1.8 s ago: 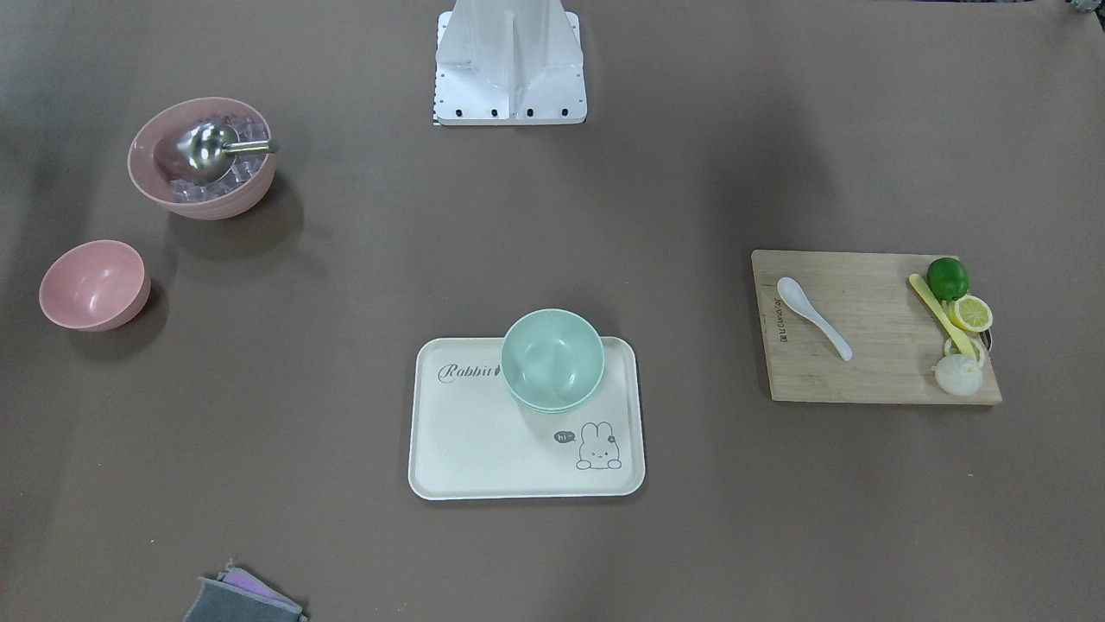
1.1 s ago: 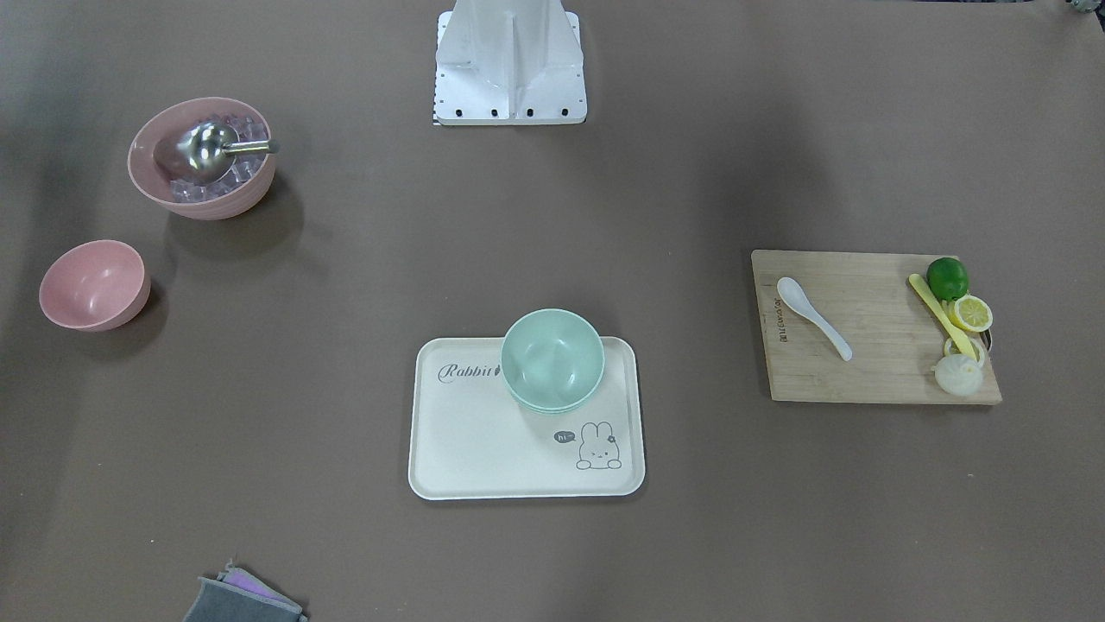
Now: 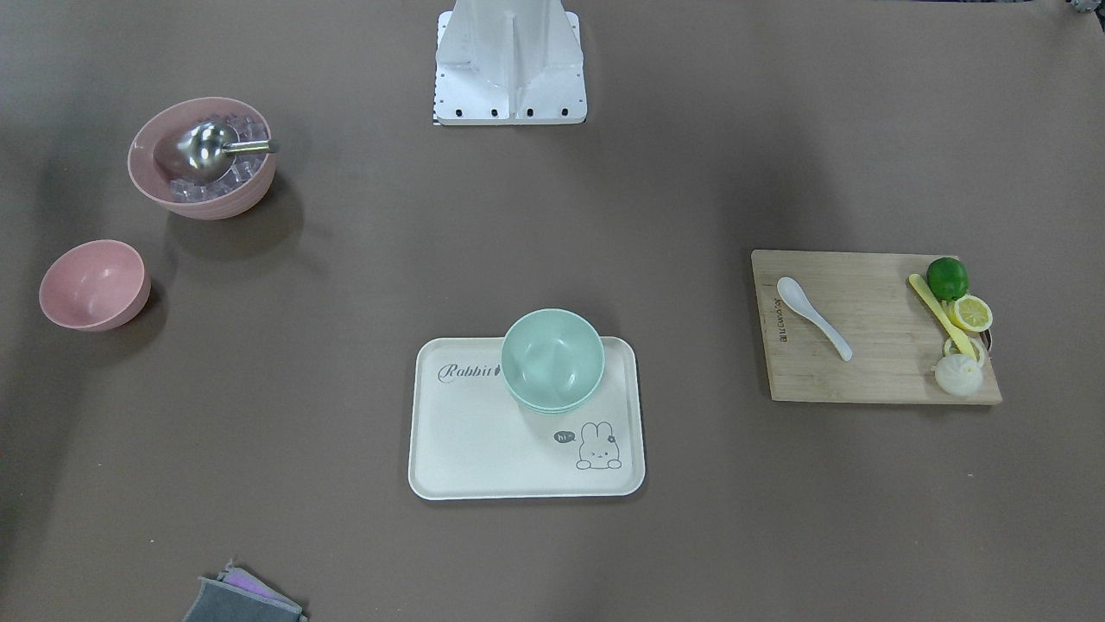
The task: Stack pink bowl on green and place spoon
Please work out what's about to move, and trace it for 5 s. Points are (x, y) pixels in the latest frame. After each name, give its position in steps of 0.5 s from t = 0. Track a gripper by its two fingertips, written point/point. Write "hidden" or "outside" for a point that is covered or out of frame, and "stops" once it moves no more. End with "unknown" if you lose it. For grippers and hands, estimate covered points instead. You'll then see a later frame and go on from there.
small pink bowl: (95, 285) (95, 285) (95, 285) (95, 285) (95, 285) (95, 285) (100, 286) (106, 286) (114, 288) (124, 289) (130, 290)
robot's left gripper: outside outside/(1090, 282) (1067, 303)/(1006, 297) (1013, 312)/(953, 310) stops
robot's right gripper: outside outside outside outside (28, 284)/outside (44, 270)/(9, 273) (34, 267)/(15, 268) (48, 293)/(27, 295) (57, 292)/(34, 295) (66, 293)/(37, 298) (86, 301)/(57, 305)

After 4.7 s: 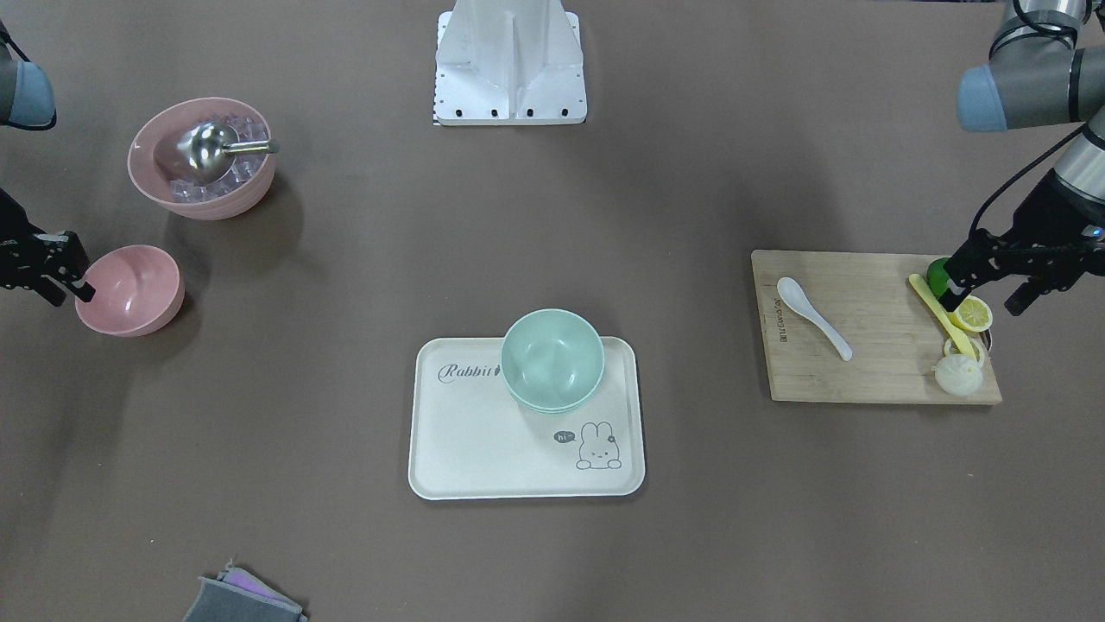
small pink bowl: (130, 290) (130, 290) (130, 291) (138, 305) (146, 318) (247, 330) (399, 340) (493, 346) (541, 343) (558, 344) (557, 348)
robot's left gripper: (1008, 312)/(947, 308) (1008, 312)/(947, 307) (1008, 312)/(947, 307) (1008, 312)/(947, 307) (1008, 312)/(947, 306) (1002, 312)/(941, 306) (999, 312)/(938, 306) (992, 312)/(932, 306) stops
robot's right gripper: (79, 300)/(50, 305) (87, 300)/(58, 303) (84, 301)/(54, 305) (74, 305)/(71, 306) (84, 326)/(81, 326) (201, 339)/(198, 339) (383, 334)/(380, 333) (488, 333)/(485, 333) (508, 336)/(506, 336) (510, 341)/(507, 341) (502, 349)/(499, 348)

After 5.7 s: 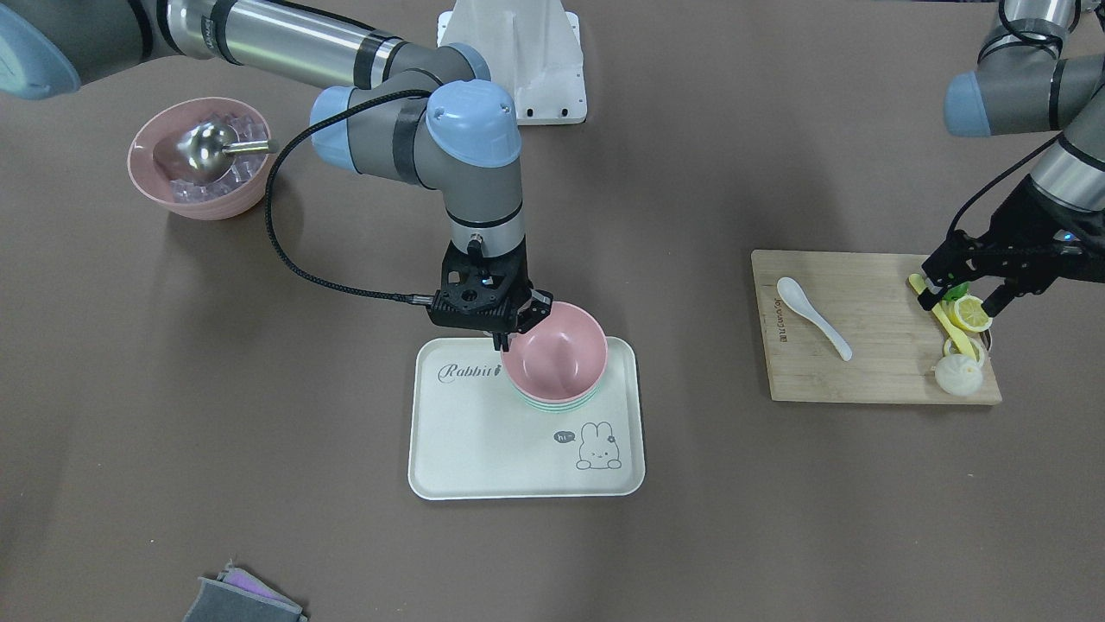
white spoon: (813, 316) (813, 316) (813, 316) (813, 316) (813, 316) (809, 318) (792, 324) (774, 330) (700, 347) (622, 368) (572, 386)
robot's left gripper: (985, 313)/(925, 306) (985, 315)/(924, 308) (947, 318)/(890, 317) (884, 314)/(837, 328) (854, 311)/(812, 328) (831, 316)/(805, 326) (810, 325)/(807, 326) (784, 331)/(780, 332) (702, 342)/(698, 343) (607, 382)/(602, 383) (570, 390)/(566, 391)
robot's right gripper: (504, 348)/(500, 348) (522, 350)/(477, 346) (447, 377)/(372, 376) (279, 390)/(195, 398) (46, 391)/outside outside outside outside outside outside outside

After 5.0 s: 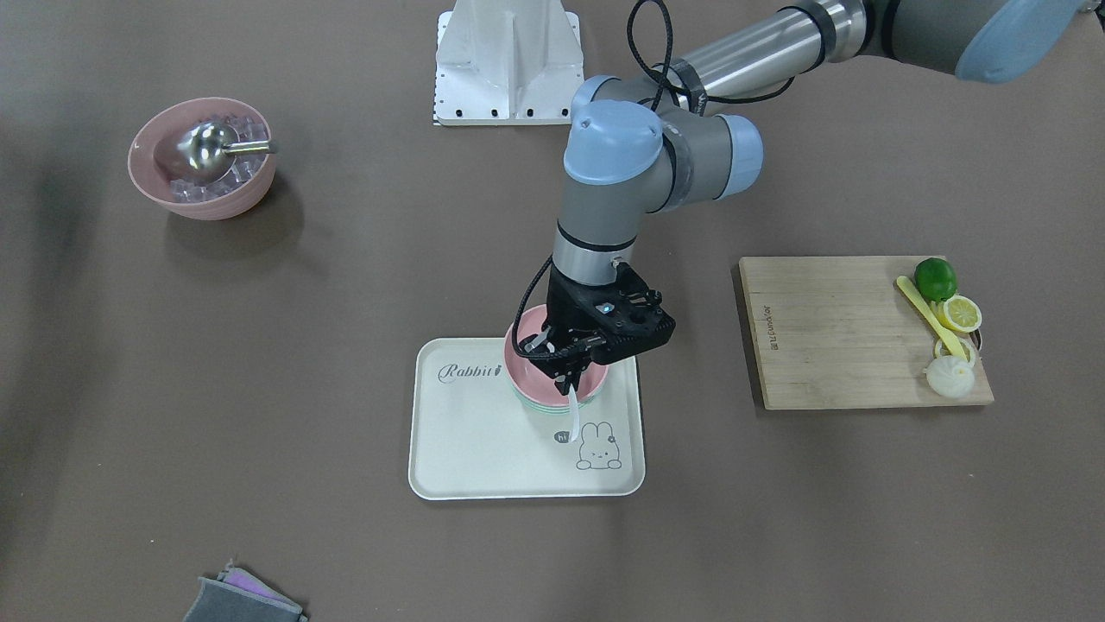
robot's left gripper: (569, 389)/(564, 390) (558, 377)/(553, 379) (607, 361)/(550, 374) (777, 341)/(706, 344) (1000, 340)/(917, 329) outside/(1038, 312) outside outside outside outside outside

